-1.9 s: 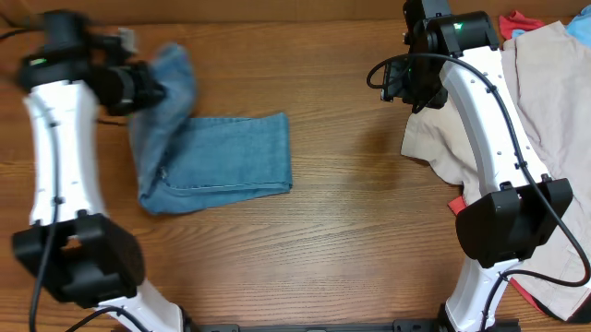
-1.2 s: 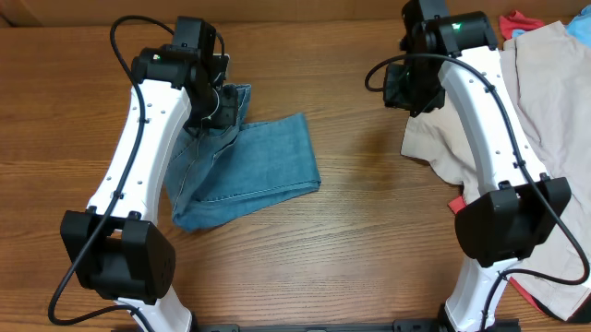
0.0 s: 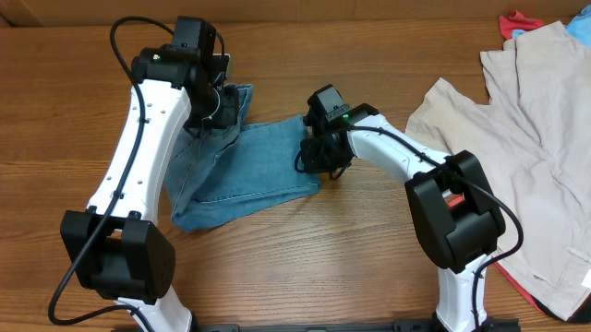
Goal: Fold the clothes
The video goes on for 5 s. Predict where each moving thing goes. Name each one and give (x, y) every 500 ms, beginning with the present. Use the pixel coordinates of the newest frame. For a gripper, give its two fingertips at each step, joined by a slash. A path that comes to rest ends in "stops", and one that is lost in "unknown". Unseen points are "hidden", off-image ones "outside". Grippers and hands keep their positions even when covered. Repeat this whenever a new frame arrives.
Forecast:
blue denim jeans: (235, 163) (242, 162) (247, 162) (245, 166) (241, 171) (240, 172) (240, 172) (239, 176) (238, 184) (265, 190) (270, 189)
robot's left gripper: (226, 119)/(227, 119) (233, 108)/(235, 108) (262, 119)/(264, 119) (259, 125)/(262, 125) (254, 119)/(273, 119) (246, 125)/(266, 125) (223, 114)/(244, 114) (203, 134)/(219, 132) (204, 156)/(218, 155) (207, 186)/(217, 185) (220, 152)/(250, 149)
robot's right gripper: (308, 169)/(309, 169) (308, 169)/(308, 169) (308, 169)/(308, 169) (308, 169)/(308, 169) (308, 169)/(308, 169) (315, 169)/(324, 169) (318, 155)/(328, 156) (275, 188)/(284, 186) (278, 185)/(289, 182) (302, 164)/(314, 160) (308, 154)/(320, 151)

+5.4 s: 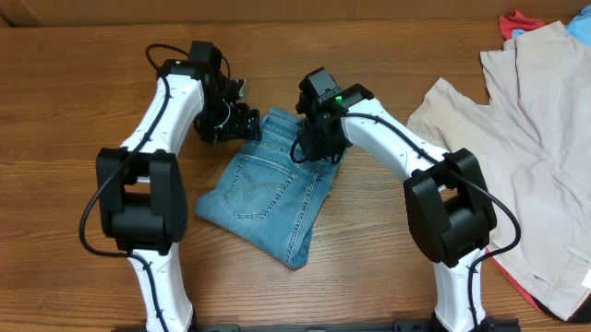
blue denim jeans: (273, 189) (276, 189) (248, 180) (204, 169) (143, 158) (94, 148) (94, 148) (89, 151) (78, 156) (68, 155) (67, 154)
robot's left gripper: (230, 137)/(261, 136) (256, 148)/(276, 146) (266, 154)/(267, 154) (144, 158)/(145, 158) (61, 154)/(63, 152) (10, 99)/(45, 72) (152, 104)/(187, 87) (175, 171)/(212, 155) (129, 191)/(167, 170) (123, 188)/(160, 166) (89, 162)/(97, 156)
robot's right gripper: (309, 155)/(320, 151) (311, 156)/(322, 152) (322, 153)/(333, 151) (363, 94)/(377, 93) (365, 98)/(379, 98) (366, 104)/(379, 104) (367, 108)/(380, 108) stops

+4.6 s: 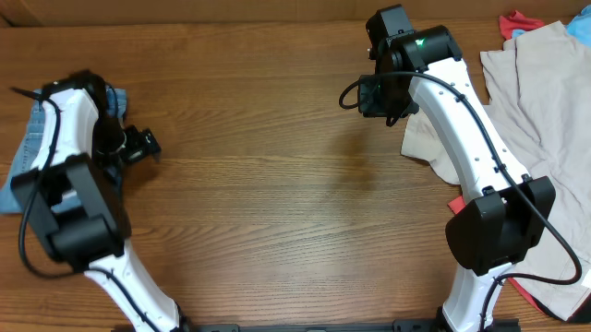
robot's left gripper: (119, 182)/(157, 160) (83, 166)/(88, 163) (87, 178)/(88, 178) (91, 164)/(92, 163) (82, 143)/(83, 142) (127, 142)/(127, 142) (116, 173)/(116, 173) (120, 163)/(120, 163) (186, 114)/(228, 108) (175, 138)/(220, 130) (150, 133)/(204, 129)
robot's right gripper: (368, 112)/(382, 112) (368, 112)/(382, 112) (369, 112)/(382, 112) (368, 112)/(382, 112) (368, 111)/(381, 111) (368, 110)/(381, 110) (368, 110)/(381, 110) (363, 108)/(384, 108) (348, 80)/(392, 84) (414, 99)/(459, 111) (424, 101)/(473, 111)

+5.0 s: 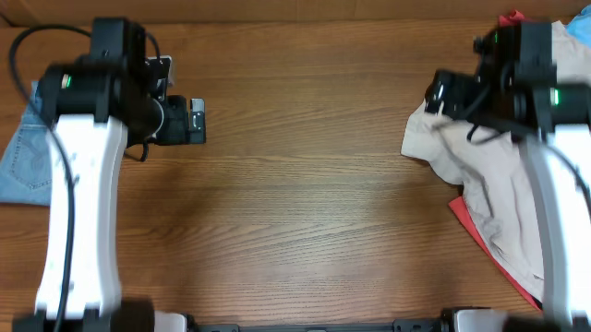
robot's left gripper: (150, 133)/(204, 129) (136, 179)/(194, 177) (139, 202)/(193, 198) (142, 201)/(196, 197) (147, 201)/(199, 198) (151, 203)/(202, 200) (154, 205)/(203, 201) (154, 205)/(203, 202) (154, 205)/(203, 202) (154, 205)/(203, 202) (140, 210)/(193, 205)
robot's right gripper: (424, 101)/(473, 111) (431, 154)/(483, 161) (425, 158)/(475, 166) (421, 164)/(469, 172) (446, 170)/(502, 173) (437, 175)/(488, 173) (421, 186)/(468, 181) (416, 189)/(462, 184) stops

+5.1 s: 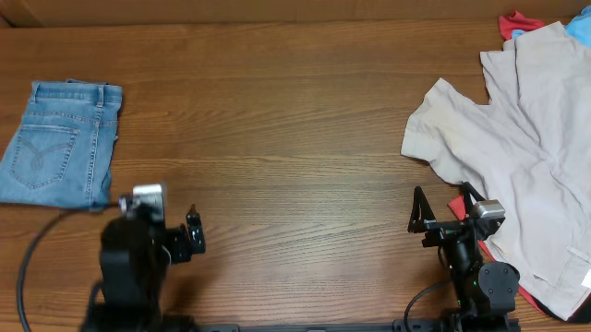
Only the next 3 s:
robot's left gripper: (141, 213)/(194, 208) (142, 195)/(194, 190) (149, 196)/(199, 194) stops

